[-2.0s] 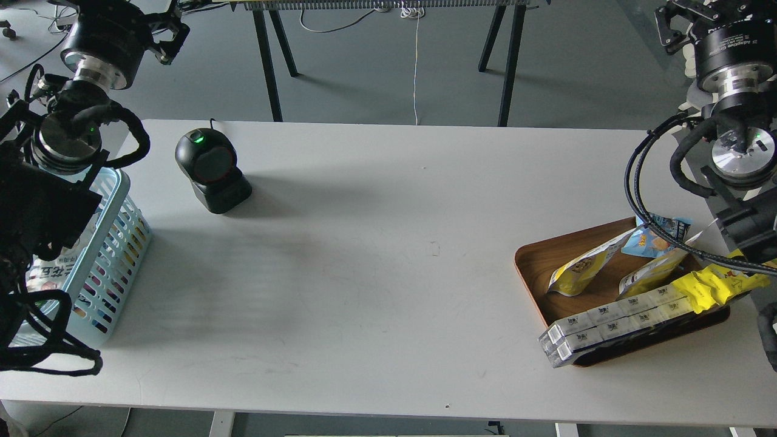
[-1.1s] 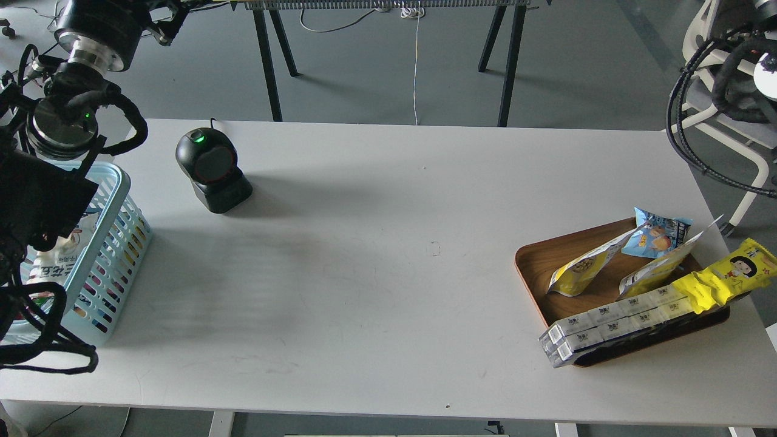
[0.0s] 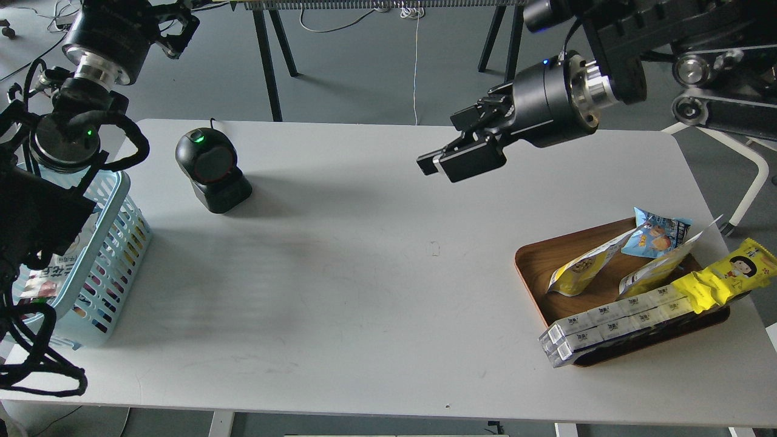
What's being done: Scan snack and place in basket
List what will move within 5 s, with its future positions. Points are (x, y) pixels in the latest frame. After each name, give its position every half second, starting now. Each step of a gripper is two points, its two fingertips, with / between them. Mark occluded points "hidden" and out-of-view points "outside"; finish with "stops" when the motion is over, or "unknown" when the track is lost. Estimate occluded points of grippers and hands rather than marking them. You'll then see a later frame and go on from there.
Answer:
yellow and white snack pouch: (588, 263) (588, 263) (588, 263) (585, 269) (574, 246) (506, 197) (416, 213) (380, 215) (380, 207) (359, 224) (362, 234)
robot's right gripper: (434, 185)/(460, 139) (573, 265)/(572, 203) (609, 271)/(612, 232) (601, 258)/(601, 247) (596, 229)/(596, 229) (524, 177)/(524, 177) (419, 196)/(419, 196) (390, 192)/(390, 192) (392, 183)/(392, 183) (372, 200)/(372, 200) (376, 218)/(376, 217)

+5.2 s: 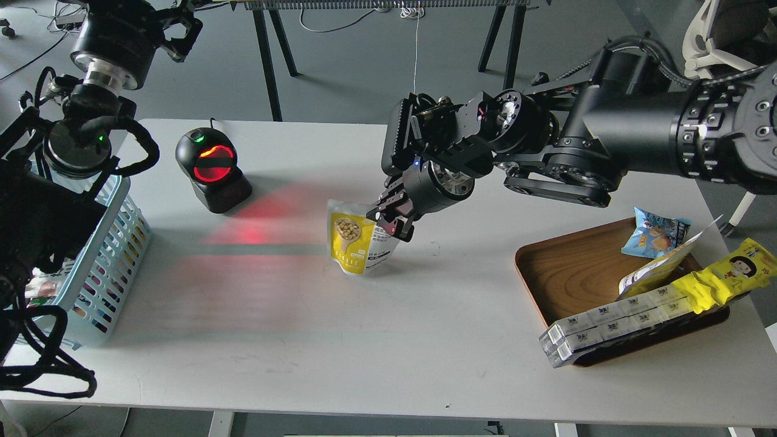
yellow and white snack pouch: (363, 238) (359, 247) (359, 248) (359, 248) (359, 248) (359, 248) (359, 248) (359, 248) (360, 245) (359, 233) (348, 209)
robot's left gripper: outside outside outside outside outside (394, 93)/(352, 65) (402, 176)/(373, 128) (380, 238)/(364, 196) (366, 231)/(360, 217) (364, 225)/(364, 225) (345, 184)/(345, 184)
robot's right gripper: (375, 224)/(377, 211) (350, 229)/(354, 206) (360, 176)/(382, 128) outside/(543, 24) outside outside/(669, 13) (736, 13)/(663, 45) (729, 14)/(656, 45) (733, 16)/(661, 46) (732, 15)/(660, 46) (738, 14)/(665, 45)

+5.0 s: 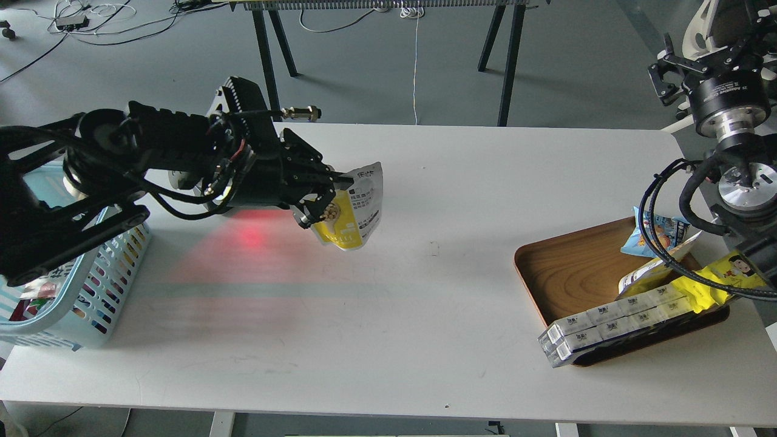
yellow and white snack pouch: (347, 208) (268, 197) (256, 199) (202, 179) (130, 192) (58, 240) (22, 289) stops
robot's left gripper: (342, 182)/(342, 182) (261, 173)/(261, 173) (249, 171)/(249, 171) (223, 153)/(223, 153) (53, 127)/(53, 127) outside outside outside outside outside outside
robot's right gripper: (739, 14)/(666, 45) (739, 15)/(666, 46) (743, 13)/(670, 44) (762, 11)/(686, 41) (764, 13)/(688, 43) (763, 12)/(687, 42) (763, 13)/(687, 44) outside/(722, 10) outside outside/(682, 16) outside/(670, 18)

